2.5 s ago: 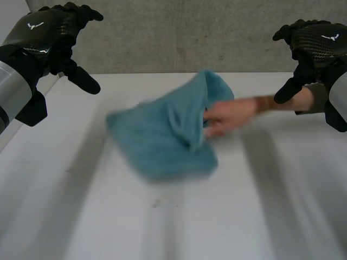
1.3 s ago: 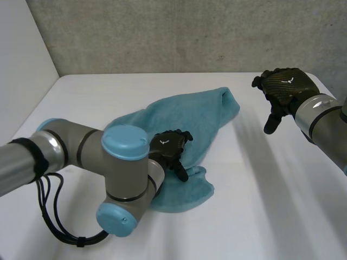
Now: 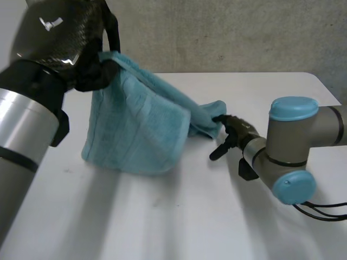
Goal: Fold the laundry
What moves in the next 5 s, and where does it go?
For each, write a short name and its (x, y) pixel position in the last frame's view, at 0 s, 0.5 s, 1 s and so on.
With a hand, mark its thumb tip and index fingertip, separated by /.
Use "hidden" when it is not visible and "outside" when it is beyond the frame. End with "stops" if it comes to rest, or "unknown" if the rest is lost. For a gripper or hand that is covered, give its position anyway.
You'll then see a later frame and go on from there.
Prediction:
teal towel: (145, 116) (124, 125) (128, 118) (196, 149) (187, 161) (187, 162) (196, 157) (210, 149) (225, 141) (232, 144) (227, 152)
left robot hand: (115, 66)/(116, 53) (89, 22)/(87, 11) (65, 34)/(65, 25) (87, 129)/(90, 121) (93, 133)/(95, 124) (96, 138)/(99, 129) (102, 147)/(103, 130) (110, 158)/(108, 130) (118, 168)/(112, 129) (101, 156)/(103, 144) (103, 161)/(108, 133)
right robot hand: (212, 158)/(214, 119) (194, 149)/(199, 111) (218, 120)/(215, 103) (275, 115)/(264, 94) (266, 132)/(257, 98) (252, 155)/(246, 128) (260, 143)/(257, 122) (283, 108)/(282, 92) (305, 73)/(307, 63) (327, 75)/(328, 64) (312, 98)/(313, 89)

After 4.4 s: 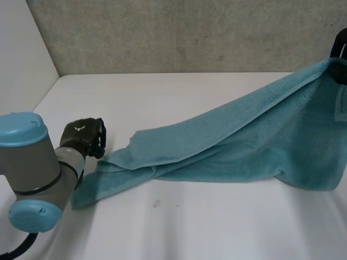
teal towel: (233, 142) (228, 152) (222, 154) (209, 159) (195, 164) (189, 148) (183, 132) (182, 127) (182, 125) (183, 128) (190, 148)
left robot hand: (101, 155)/(103, 147) (100, 160)/(105, 131) (114, 165)/(119, 144) (91, 161)/(97, 146) (68, 158)/(76, 147) (68, 150)/(73, 138) (67, 141)/(71, 129) (64, 139)/(67, 127) (60, 138)/(64, 126) (57, 137)/(61, 126) (57, 137)/(63, 125)
right robot hand: (331, 69)/(332, 58) (313, 95)/(315, 87) (305, 109)/(305, 101) (311, 138)/(304, 128) (317, 167)/(304, 154) (298, 162)/(287, 148) (279, 157)/(270, 142) (284, 152)/(278, 139) (295, 147)/(291, 136) (306, 142)/(303, 132) (317, 137)/(307, 124)

